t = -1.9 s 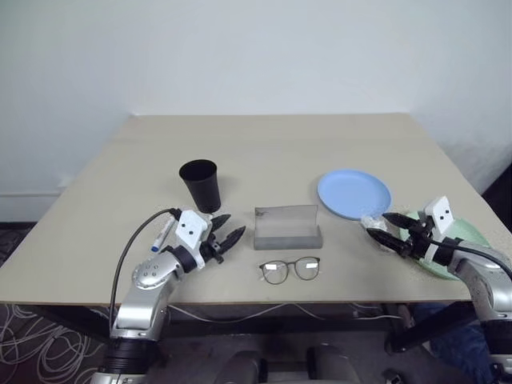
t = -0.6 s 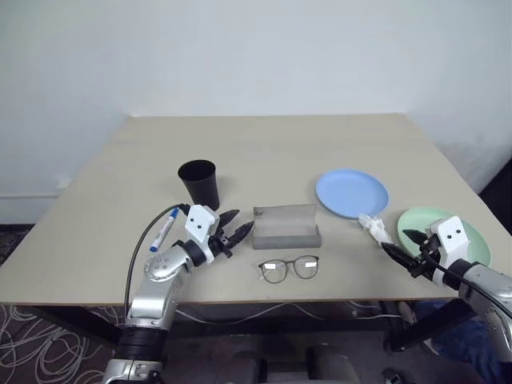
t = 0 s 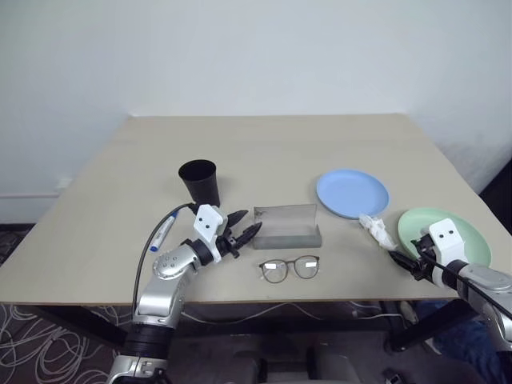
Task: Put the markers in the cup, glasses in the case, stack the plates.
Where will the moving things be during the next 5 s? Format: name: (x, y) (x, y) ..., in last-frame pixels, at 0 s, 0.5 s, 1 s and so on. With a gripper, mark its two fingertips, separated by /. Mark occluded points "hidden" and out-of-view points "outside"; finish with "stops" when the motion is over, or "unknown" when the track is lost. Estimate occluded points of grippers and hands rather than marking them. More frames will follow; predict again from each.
green plate: (444, 241) (442, 233) (430, 214) (391, 198) (351, 183) (349, 187) stops
crumpled white tissue: (376, 230) (376, 230) (376, 230) (376, 230) (376, 230) (376, 230) (376, 230) (375, 230) (371, 230) (363, 219) (353, 189)
left gripper: (248, 210)/(262, 222) (248, 209)/(263, 221) (249, 208)/(263, 219) (249, 206)/(264, 217) (250, 204)/(264, 216) (251, 204)/(265, 216) (252, 203)/(266, 215) (256, 205)/(270, 217) (268, 218)/(280, 233) stops
right gripper: (410, 241)/(388, 251) (409, 233)/(397, 238) (399, 217)/(394, 220) (367, 209)/(362, 212) (336, 200)/(331, 204) (349, 206)/(342, 214) (366, 213)/(358, 225) (379, 221)/(368, 235) (377, 224)/(368, 234) (367, 216)/(363, 220) (355, 188)/(352, 194)

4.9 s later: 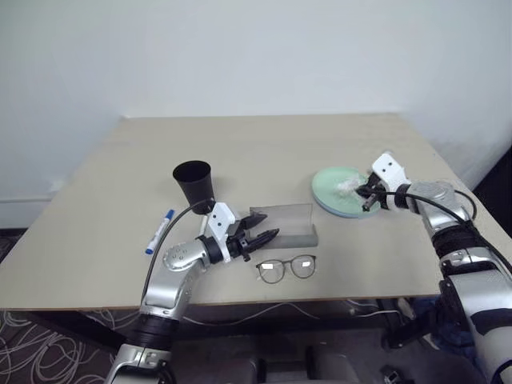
dark-framed glasses: (288, 269) (288, 269) (288, 269) (288, 269) (289, 268) (292, 256) (293, 239) (288, 238) (283, 237) stops
left gripper: (267, 215)/(280, 230) (269, 222)/(279, 238) (276, 232)/(281, 250) (288, 248)/(287, 267) (291, 260)/(289, 270) (294, 251)/(293, 255) (295, 235)/(294, 239) (292, 236)/(290, 240) (288, 236)/(286, 240) (285, 221)/(284, 224) (283, 195)/(283, 198)
right gripper: (358, 187)/(354, 190) (347, 192)/(341, 206) (338, 205)/(331, 227) (334, 220)/(328, 243) (333, 220)/(326, 242) (333, 219)/(326, 241) (333, 217)/(325, 239) (332, 219)/(324, 241) (331, 220)/(323, 242) stops

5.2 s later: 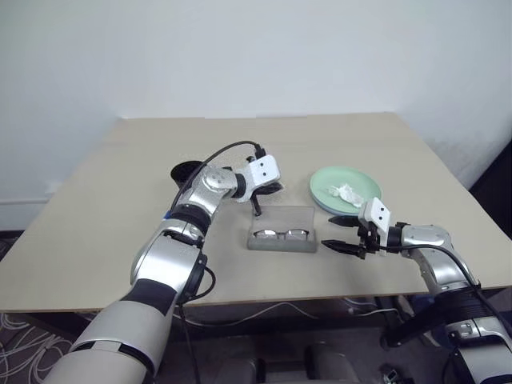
thin white marker: hidden hidden hidden hidden (202, 232) (202, 232) (199, 231) (220, 204) (218, 146) (198, 139) hidden
left gripper: (282, 185)/(282, 188) (280, 207)/(281, 210) (253, 217)/(256, 220) (220, 221)/(227, 223) (190, 222)/(203, 226) (194, 220)/(210, 222) (200, 222)/(205, 223) (222, 194)/(228, 196) (218, 136)/(226, 138) (198, 129)/(205, 131) (189, 117)/(216, 128)
right gripper: (328, 220)/(321, 242) (326, 208)/(318, 232) (324, 208)/(317, 232) (322, 208)/(315, 231) (318, 209)/(314, 232) (316, 211)/(310, 234) (319, 210)/(312, 234) (319, 207)/(312, 231) (319, 204)/(311, 227) stops

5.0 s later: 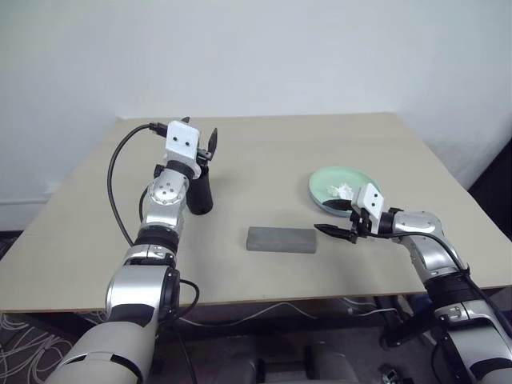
blue-capped marker: hidden (158, 232) (158, 232) (157, 232) (154, 233) (148, 203) (141, 129) (183, 121) (197, 173) (198, 186) (198, 186)
left gripper: (189, 117)/(216, 128) (192, 167)/(214, 179) (143, 204)/(169, 213) (137, 207)/(160, 213) (155, 217)/(170, 221) (154, 187)/(160, 188) (140, 107)/(149, 109) (186, 101)/(194, 104) (184, 115)/(200, 120) (201, 137)/(217, 144) (225, 164)/(238, 173)

